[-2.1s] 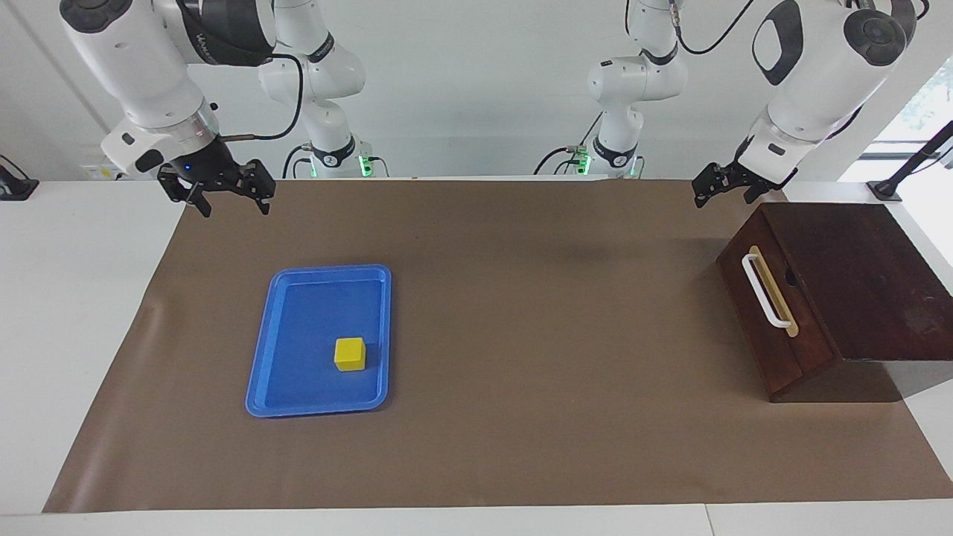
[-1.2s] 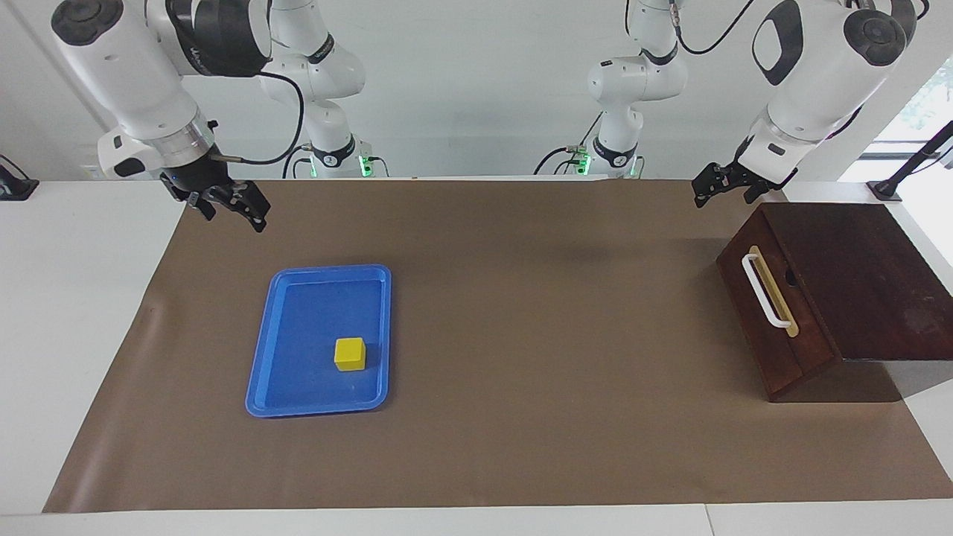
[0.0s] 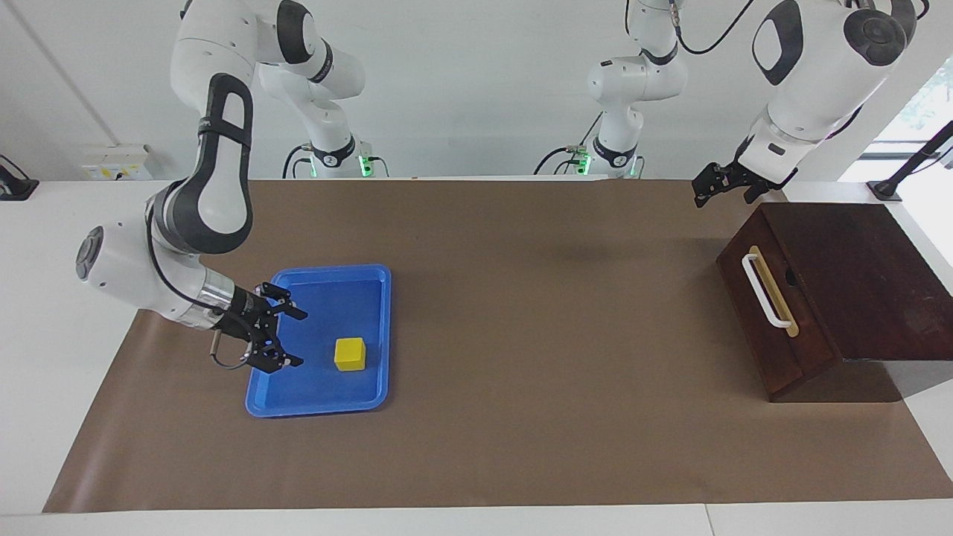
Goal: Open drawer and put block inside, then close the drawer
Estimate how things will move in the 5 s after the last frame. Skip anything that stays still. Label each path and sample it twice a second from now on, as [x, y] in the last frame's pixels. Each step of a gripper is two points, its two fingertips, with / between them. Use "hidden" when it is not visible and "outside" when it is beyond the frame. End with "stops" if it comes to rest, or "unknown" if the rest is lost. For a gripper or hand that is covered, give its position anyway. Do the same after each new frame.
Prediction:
yellow block: [350, 353] [350, 353] [350, 353] [350, 353] [350, 353] [351, 349] [351, 346] [354, 343] [394, 332] [448, 318] [473, 313]
wooden drawer with white handle: [822, 296] [822, 296] [822, 296] [822, 296] [822, 296] [817, 296] [796, 296] [768, 296] [759, 296] stops
robot's left gripper: [701, 203]/[747, 199] [717, 217]/[767, 210] [714, 261]/[767, 255] [724, 296]/[776, 292] [729, 306]/[780, 303] [722, 312]/[772, 309] [690, 319]/[738, 313] [663, 319]/[710, 313] [653, 320]/[699, 314] [657, 314]/[703, 304] [632, 316]/[657, 285]
robot's right gripper: [310, 321]/[305, 363] [327, 321]/[321, 363] [336, 324]/[328, 365] [340, 327]/[334, 366] [344, 329]/[338, 367] [346, 336]/[343, 362] [346, 338]/[344, 360] [346, 335]/[344, 358] [386, 325]/[390, 348] [438, 311]/[443, 333] [460, 307]/[467, 329]

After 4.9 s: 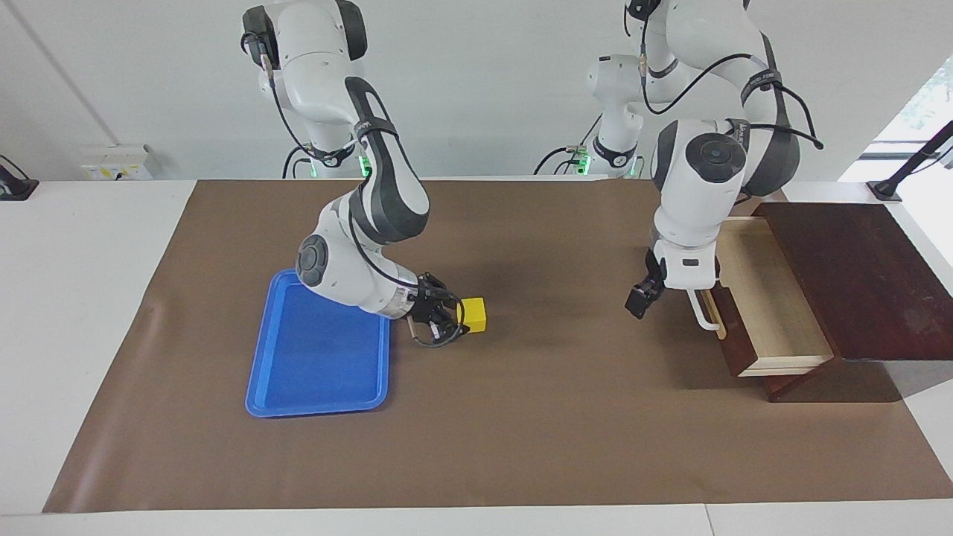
yellow block: [471, 314] [484, 308] [490, 305] [490, 305] [490, 305] [488, 304] [488, 304] [490, 304] [508, 301] [575, 283] [700, 258]
robot's left gripper: [640, 314]/[671, 287] [590, 313]/[586, 274] [519, 317]/[507, 280] [508, 324]/[496, 289] [506, 325]/[495, 289] [498, 323]/[489, 290] [498, 322]/[492, 300] [497, 322]/[491, 300] [512, 319]/[505, 297] [587, 294]/[578, 271] [717, 274]/[704, 249]
robot's right gripper: [458, 308]/[465, 330] [474, 300]/[481, 322] [477, 298]/[485, 320] [478, 298]/[486, 320] [478, 299]/[485, 321] [478, 299]/[485, 321] [478, 299]/[486, 321] [477, 299]/[484, 321] [449, 306]/[455, 343] [390, 295]/[396, 336] [321, 261]/[346, 291]

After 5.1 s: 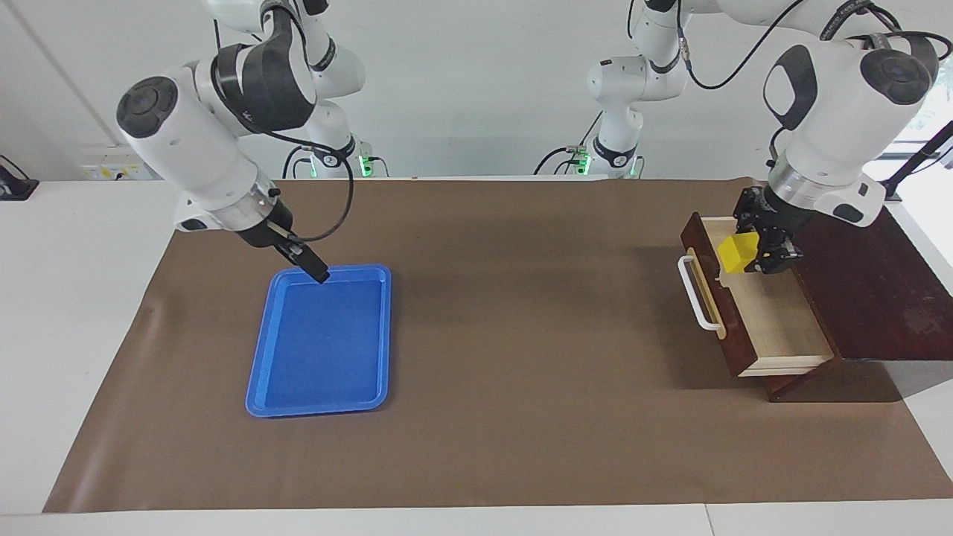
yellow block: [737, 252] [762, 267] [755, 274] [737, 274] [738, 274] [739, 274] [743, 274] [744, 275] [758, 275] hidden hidden
wooden drawer with white handle: [759, 296] [759, 296] [759, 296] [759, 296] [759, 296] [759, 296] [759, 296] [760, 296] [773, 295] [794, 295] [818, 296]
robot's left gripper: [747, 269]/[733, 244] [775, 286]/[765, 262] [753, 290]/[744, 267] [746, 290]/[738, 268] [745, 290]/[736, 268] [763, 288]/[747, 251] [706, 301]/[695, 261] [702, 306]/[692, 268] [730, 306]/[717, 268] [762, 306]/[745, 268] [788, 303]/[769, 266]
robot's right gripper: [293, 252]/[324, 278] [232, 209]/[281, 219] [220, 213]/[272, 216] stops

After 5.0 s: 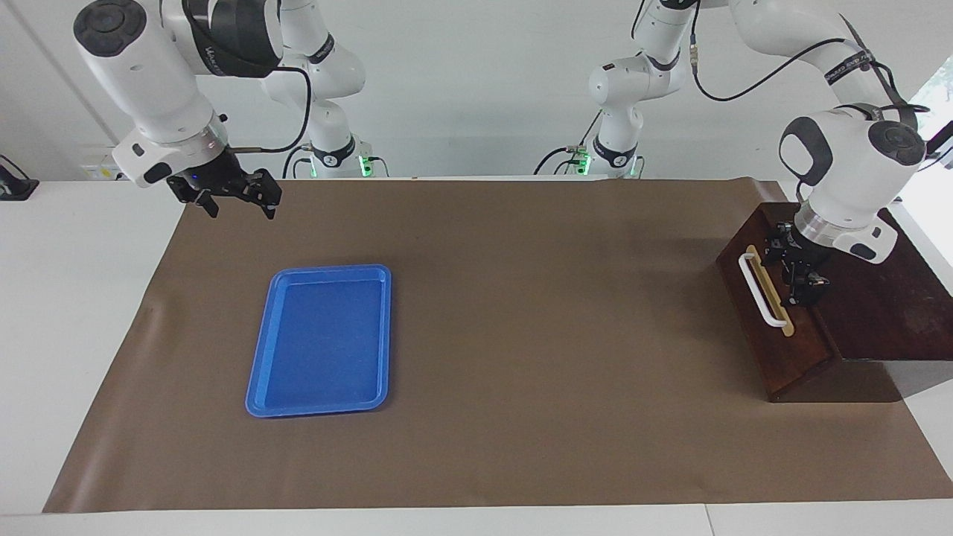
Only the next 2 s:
robot's left gripper: [788, 303]/[769, 266] [793, 300]/[775, 263] [767, 261]/[778, 226] [717, 225]/[755, 210] [712, 213]/[758, 208]

